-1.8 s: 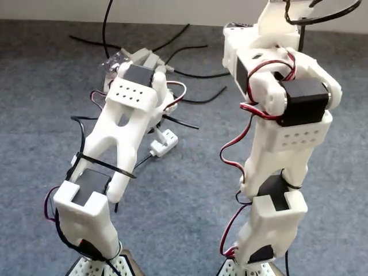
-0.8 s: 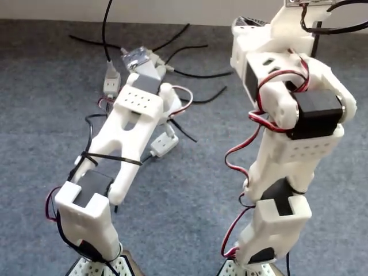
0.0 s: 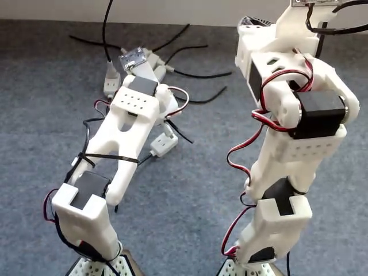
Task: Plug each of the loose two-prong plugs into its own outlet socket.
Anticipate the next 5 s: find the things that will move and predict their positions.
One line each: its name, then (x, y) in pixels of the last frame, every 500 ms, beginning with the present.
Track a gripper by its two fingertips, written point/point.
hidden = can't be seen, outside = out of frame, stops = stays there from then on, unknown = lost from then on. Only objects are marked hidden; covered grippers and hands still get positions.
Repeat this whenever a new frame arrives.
white two-prong plug with black cord: (167, 129) (166, 128) (166, 129) (167, 131) (175, 148) (178, 155) (179, 153) (180, 152) (180, 151) stops
left gripper: (162, 127)/(169, 124) (160, 126)/(167, 123) (161, 127)/(168, 124) (162, 129)/(170, 126) (170, 145)/(178, 145) (173, 151)/(182, 151) (174, 150)/(183, 150) (175, 149)/(184, 149) (175, 148)/(184, 148) stops

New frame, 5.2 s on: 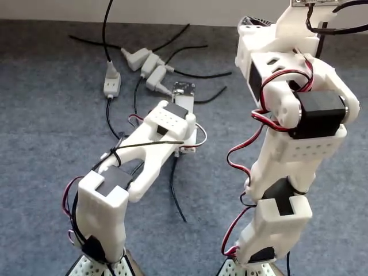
white two-prong plug with black cord: (178, 150) (176, 142) (174, 134) (170, 120) hidden hidden hidden (162, 107) (163, 109) (164, 111) (162, 124)
left gripper: (174, 145)/(183, 146) (172, 137)/(181, 138) (171, 129)/(180, 130) (166, 119)/(176, 120) (161, 112)/(172, 114) (158, 110)/(168, 112) (158, 110)/(168, 112) (158, 106)/(166, 108) (158, 107)/(167, 109) (159, 108)/(168, 111) (156, 121)/(165, 125)
right gripper: (244, 18)/(252, 18) (250, 18)/(258, 18) (256, 18)/(264, 18) (224, 29)/(232, 28) (175, 71)/(186, 68) (158, 106)/(174, 99) (156, 107)/(174, 101) (170, 102)/(185, 98) (192, 87)/(205, 84) (214, 72)/(225, 70) (219, 69)/(229, 67)

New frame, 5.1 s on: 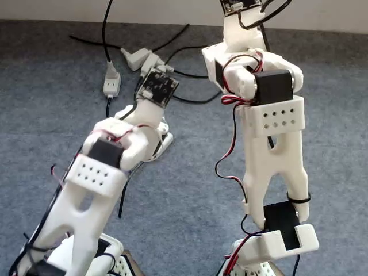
white two-prong plug with black cord: (162, 128) hidden hidden hidden hidden hidden (143, 150) (142, 150) (141, 149) (138, 145) (144, 148)
left gripper: (156, 124)/(164, 129) (149, 131)/(157, 136) (145, 135)/(153, 141) (143, 138)/(150, 145) (141, 140)/(150, 150) (137, 135)/(147, 146) (132, 131)/(144, 142) (133, 142)/(146, 152) (134, 143)/(146, 153) (133, 142)/(141, 148) (132, 141)/(139, 148)

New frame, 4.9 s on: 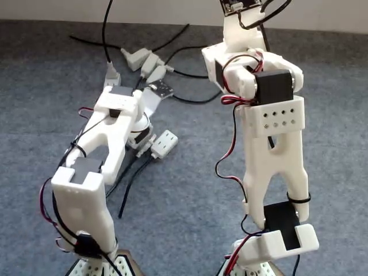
white two-prong plug with black cord: (144, 148) (144, 148) (144, 148) (142, 147) (138, 146) (134, 145) (133, 144) (133, 143) (134, 141) (140, 136) (132, 102)
white outlet socket with black cord: (163, 145) (163, 145) (163, 145) (162, 143) (159, 140) (156, 137) (156, 136) (158, 136) (159, 135) stops
left gripper: (133, 143)/(140, 150) (128, 133)/(136, 142) (135, 141)/(149, 153) (136, 143)/(151, 155) (133, 142)/(146, 151) (130, 140)/(141, 147) (129, 139)/(140, 146) (128, 139)/(142, 147) (130, 137)/(143, 146) (136, 133)/(144, 138) (129, 100)/(137, 104)

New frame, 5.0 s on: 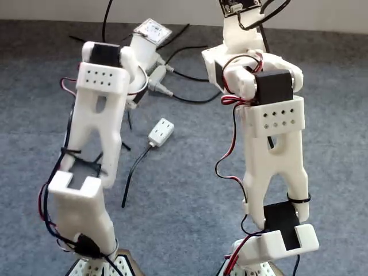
white two-prong plug with black cord: (132, 102) hidden (141, 92) hidden hidden (187, 91) (188, 91) (190, 90) (192, 90) (197, 92) (193, 91)
left gripper: (129, 100)/(137, 104) (130, 90)/(139, 94) (138, 89)/(149, 89) (159, 82)/(169, 86) (172, 80)/(182, 86) (180, 81)/(190, 87) (185, 81)/(195, 88) (188, 81)/(198, 88) (191, 80)/(201, 88) (197, 82)/(207, 89) (193, 80)/(203, 87)
right gripper: (219, 69)/(229, 67) (219, 69)/(229, 67) (204, 70)/(214, 67) (174, 81)/(185, 77) (169, 75)/(180, 72) (180, 58)/(191, 57) (186, 51)/(196, 51) (188, 50)/(198, 50) (191, 49)/(201, 49) (200, 51)/(209, 50) (199, 52)/(209, 51)

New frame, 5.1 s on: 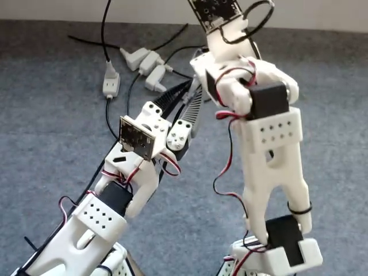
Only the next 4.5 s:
white two-prong plug with black cord: (192, 91) (188, 80) (171, 71) hidden (161, 111) (162, 119) (163, 122) stops
white outlet socket with black cord: hidden hidden (160, 133) (160, 133) (160, 133) (160, 133) (160, 134) (159, 137) (157, 140) (157, 141)
left gripper: (192, 80)/(202, 87) (186, 74)/(197, 77) (167, 68)/(178, 67) (156, 91)/(165, 89) (155, 109)/(162, 105) (155, 119)/(163, 114) (156, 122)/(164, 117) (158, 122)/(166, 118) stops
right gripper: (198, 52)/(209, 51) (222, 57)/(233, 54) (237, 35)/(247, 35) (254, 29)/(263, 29) (260, 35)/(269, 35) (265, 42)/(274, 42) (265, 43)/(274, 43) (266, 43)/(275, 43) stops

